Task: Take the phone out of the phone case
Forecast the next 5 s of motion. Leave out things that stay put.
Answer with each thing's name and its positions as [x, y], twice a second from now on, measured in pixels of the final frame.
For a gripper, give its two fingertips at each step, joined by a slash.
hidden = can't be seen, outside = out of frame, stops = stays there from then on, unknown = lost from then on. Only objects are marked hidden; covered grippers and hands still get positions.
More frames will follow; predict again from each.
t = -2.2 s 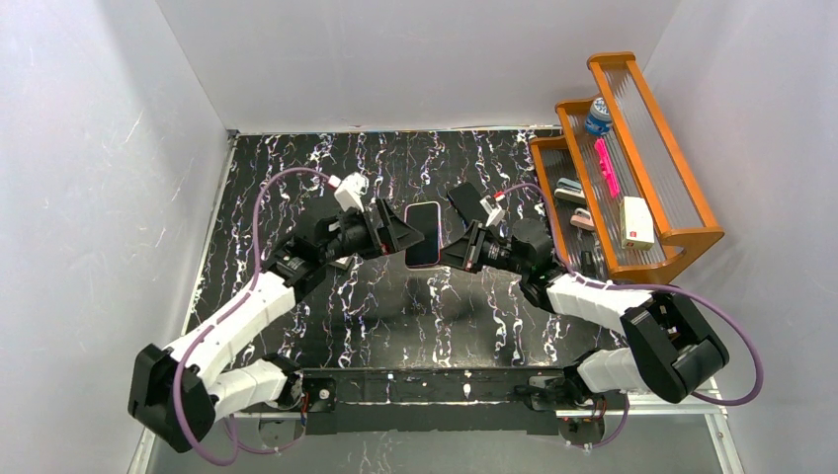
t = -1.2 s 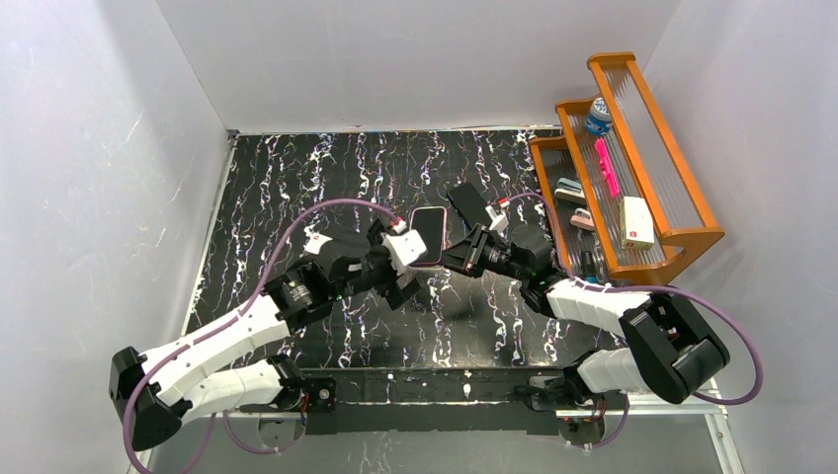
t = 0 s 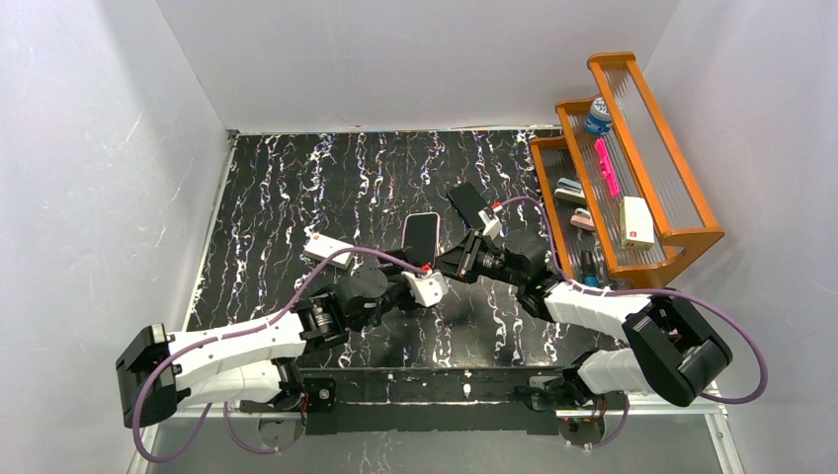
dark phone with purple edge: [420, 242] [418, 246] [417, 249] [417, 248] [416, 249] [418, 250] [417, 253] [411, 255] [403, 257] [399, 266] [405, 267]
pale pink phone case: [420, 242] [418, 246] [417, 249] [417, 248] [416, 249] [418, 250] [421, 254] [429, 254] [440, 251] [444, 257] [446, 262]
robot's left gripper: [414, 250]/[427, 276] [412, 253]/[425, 278] [409, 253]/[424, 280] [412, 259]/[423, 280] [411, 255]/[425, 281] [411, 255]/[423, 275] [417, 268]/[417, 269] [405, 259]/[405, 260] [400, 261]/[401, 261] [401, 269]/[402, 270] [408, 274]/[409, 276]
robot's right gripper: [426, 263]/[427, 265] [422, 267]/[424, 268] [423, 271]/[424, 272] [423, 270]/[424, 272] [423, 271]/[425, 273] [423, 271]/[425, 273] [421, 270]/[423, 272] [424, 272]/[427, 274] [444, 265]/[447, 267] [451, 273]/[454, 275] [454, 278]/[457, 280]

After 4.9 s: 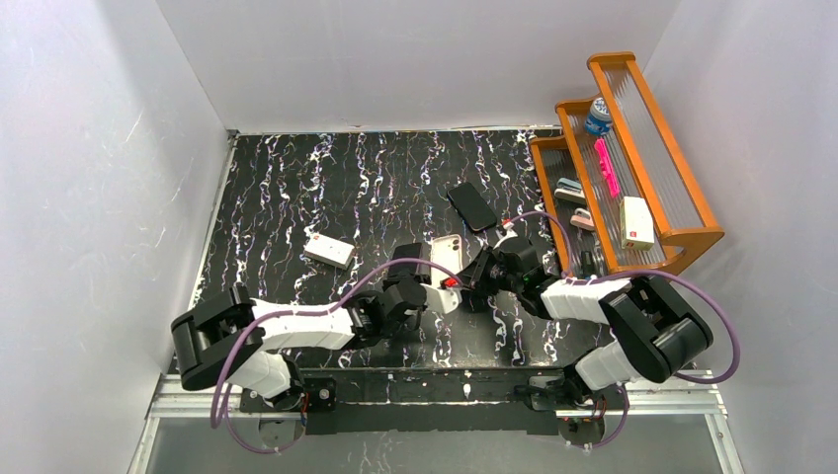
large black phone in thin case: [471, 207] [471, 207] [471, 207] [471, 207] [471, 207] [471, 207] [471, 207] [471, 207] [472, 207] [475, 214] [484, 240]
robot's left gripper: [408, 274]/[409, 276] [404, 274]/[412, 299] [396, 257]/[415, 289] [347, 220]/[384, 235] [319, 216]/[359, 222] [315, 214]/[355, 219] [313, 213]/[353, 217] [306, 212]/[347, 214] [306, 211]/[347, 212] [308, 211]/[348, 210] [314, 212]/[354, 209]
robot's right gripper: [454, 278]/[457, 279] [455, 280]/[458, 282] [452, 284]/[455, 285] [439, 284]/[446, 287] [425, 274]/[450, 281] [432, 273]/[462, 277] [429, 274]/[459, 273] [458, 224]/[491, 218] [458, 210]/[487, 200] [457, 208]/[484, 199] [472, 240]/[498, 232]

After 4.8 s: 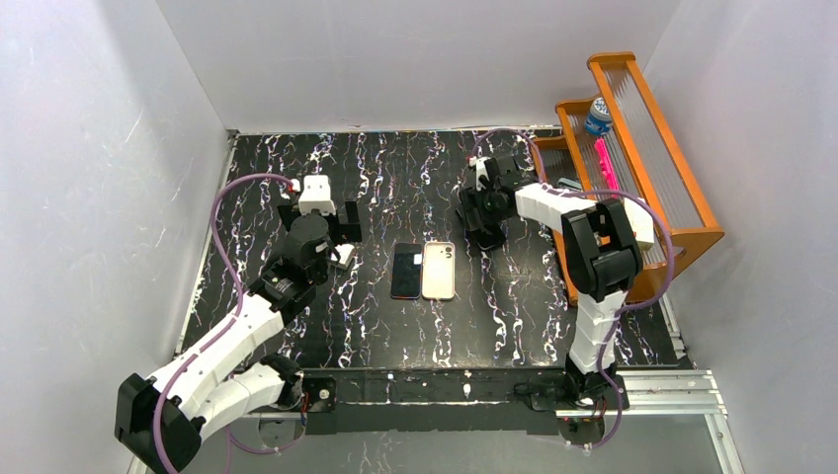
large black phone in thin case: [481, 227] [492, 269] [485, 277] [465, 272] [448, 275] [423, 270] [409, 256] [407, 244] stops
robot's left gripper: [311, 210]/[351, 208] [338, 222]/[375, 219] [394, 261]/[422, 252] [432, 265]/[457, 254] [439, 266]/[447, 261] [414, 261]/[415, 260] [394, 241]/[394, 240] [396, 232]/[396, 231] stops
robot's right gripper: [468, 227]/[493, 219] [478, 263]/[505, 260] [473, 269]/[497, 271] [453, 271]/[473, 266] [435, 282]/[454, 272] [426, 263]/[444, 253] [428, 265]/[446, 261] [420, 271]/[427, 271] [419, 270]/[421, 269] [416, 271]/[418, 267] [413, 278]/[413, 278]

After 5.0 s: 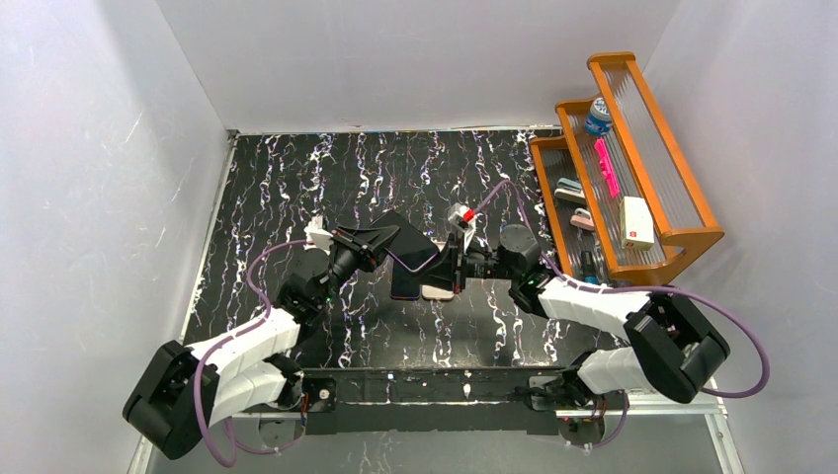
robot's right gripper: [413, 278]/[413, 278] [427, 290]/[435, 268] [421, 290]/[427, 266] [413, 285]/[413, 270] [413, 284]/[413, 284] [406, 283]/[406, 283] [408, 285]/[407, 275] [413, 298]/[409, 275] [401, 287]/[399, 272] [401, 284]/[400, 281] [405, 285]/[405, 282]

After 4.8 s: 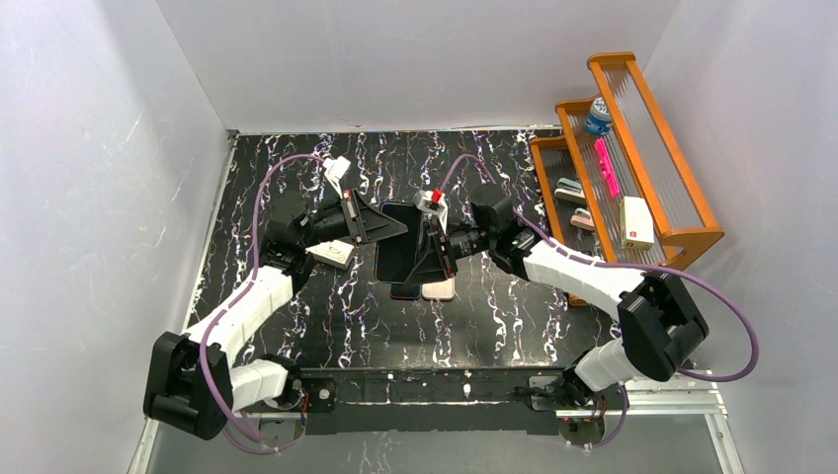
large black phone in thin case: [398, 242] [402, 242] [398, 241] [394, 239] [390, 237] [386, 233] [384, 231] [382, 229] [379, 226] [383, 231] [387, 234]
robot's left gripper: [405, 227]/[405, 226] [409, 226]/[410, 225] [409, 225]/[410, 223] [408, 222]/[408, 222] [402, 219]/[402, 218] [394, 216]/[394, 215] [391, 210]/[391, 209] [391, 210]/[391, 209] [386, 205]/[386, 204] [385, 209]/[385, 208] [389, 211]/[390, 211]
robot's right gripper: [404, 284]/[404, 281] [406, 284]/[406, 280] [406, 284]/[406, 276] [400, 284]/[398, 276] [409, 290]/[410, 268] [404, 280]/[410, 266] [400, 273]/[405, 264] [396, 266]/[399, 259] [393, 264]/[394, 261] [397, 265]/[402, 262] [413, 256]/[419, 253]

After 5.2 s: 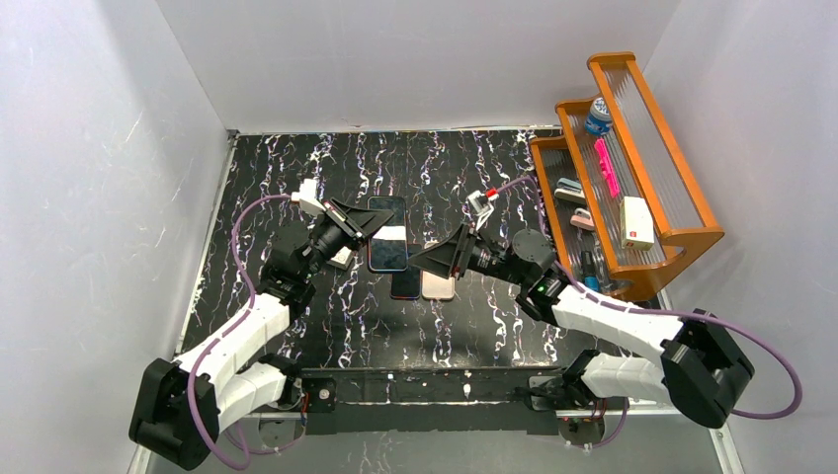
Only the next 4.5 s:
large black phone in thin case: [388, 234] [386, 233] [395, 237] [397, 239] [399, 248] [412, 237] [422, 229] stops
robot's left gripper: [391, 212]/[391, 211] [391, 211]/[392, 210] [403, 216]/[403, 215] [406, 219]/[407, 218] [406, 227]/[406, 226] [409, 248]/[413, 246] [390, 257]/[399, 259] [389, 260]/[398, 261] [400, 263]/[408, 264] [418, 253]/[418, 253]
robot's right gripper: [409, 259]/[412, 256] [405, 261]/[407, 260] [401, 266]/[404, 264] [399, 265]/[401, 264] [402, 272]/[402, 272] [409, 266]/[409, 266] [420, 253]/[421, 253] stops

